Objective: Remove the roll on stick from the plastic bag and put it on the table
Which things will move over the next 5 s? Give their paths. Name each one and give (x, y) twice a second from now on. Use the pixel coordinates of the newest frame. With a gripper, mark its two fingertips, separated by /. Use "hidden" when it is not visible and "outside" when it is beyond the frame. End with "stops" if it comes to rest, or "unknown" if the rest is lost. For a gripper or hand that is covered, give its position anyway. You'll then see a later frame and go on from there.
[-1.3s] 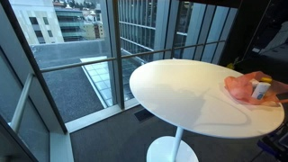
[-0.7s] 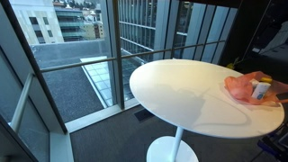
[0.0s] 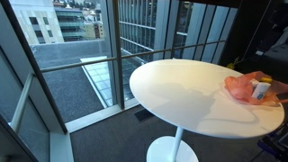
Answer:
white roll-on deodorant stick: (261, 91) (261, 91) (261, 91) (261, 91) (261, 91) (261, 91) (261, 91) (261, 91) (262, 91) (260, 86) (252, 80)
gripper: (260, 55)/(254, 61) (269, 60)/(263, 64) (275, 64)/(269, 69) (275, 65)/(268, 70) (272, 71)/(265, 77) (266, 79)/(260, 85) (263, 82)/(258, 89) (261, 85)/(259, 90) (261, 84)/(260, 87) (259, 78)/(258, 81) (253, 70)/(252, 73)

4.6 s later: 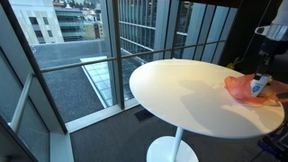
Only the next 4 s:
white roll-on deodorant stick: (259, 85) (251, 78) (241, 85) (232, 93) (228, 97) (226, 100) stops
gripper: (257, 77)/(256, 80) (251, 69)/(250, 72) (240, 72)/(239, 75) (230, 83)/(230, 86) (226, 91)/(225, 94) (225, 86)/(224, 93) (237, 74)/(231, 80) (263, 64)/(254, 69) (285, 51)/(276, 54)

